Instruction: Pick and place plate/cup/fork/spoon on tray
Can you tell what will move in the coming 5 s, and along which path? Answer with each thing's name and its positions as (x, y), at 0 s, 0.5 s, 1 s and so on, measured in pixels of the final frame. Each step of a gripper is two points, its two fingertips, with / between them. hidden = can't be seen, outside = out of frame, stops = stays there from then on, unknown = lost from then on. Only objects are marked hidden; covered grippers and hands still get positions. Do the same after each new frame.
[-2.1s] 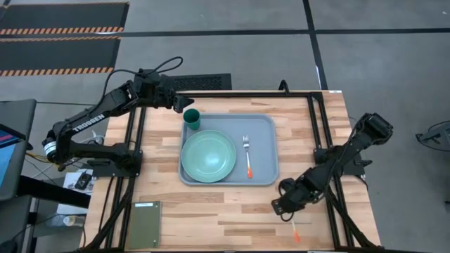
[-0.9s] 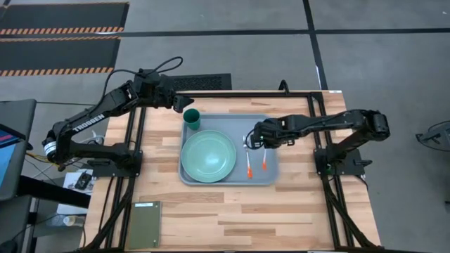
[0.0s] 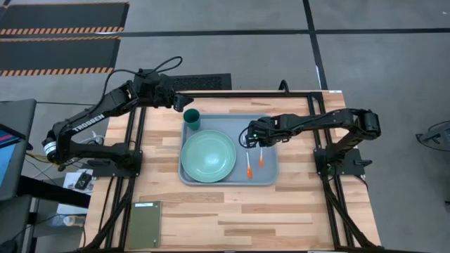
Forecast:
spoon with orange handle: (262, 149) (257, 148) (257, 148) (258, 150) (258, 153) (257, 157) stops
robot's right gripper: (260, 143)/(261, 143) (255, 142)/(255, 142) (255, 141)/(256, 141) (257, 143)/(258, 143) (257, 147)/(257, 147) (256, 149)/(257, 149) (255, 152)/(255, 152) (255, 153)/(256, 153) (256, 153)/(258, 153) (255, 150)/(259, 150) (255, 150)/(258, 149)

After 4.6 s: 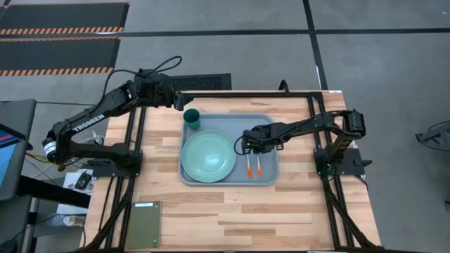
robot's left gripper: (186, 96)/(192, 98) (186, 96)/(192, 98) (185, 95)/(191, 95) (182, 92)/(189, 91) (189, 97)/(195, 95) (179, 86)/(181, 87) (148, 91)/(152, 95) (168, 106)/(172, 112) (166, 114)/(168, 119) (168, 121)/(169, 125) (174, 127)/(174, 132)
robot's right gripper: (255, 150)/(259, 150) (254, 150)/(258, 149) (251, 140)/(254, 139) (262, 116)/(264, 114) (272, 87)/(273, 85) (295, 69)/(296, 67) (309, 64)/(310, 62) (291, 88)/(291, 86) (297, 99)/(297, 96) (292, 118)/(291, 116) (287, 125)/(286, 123)

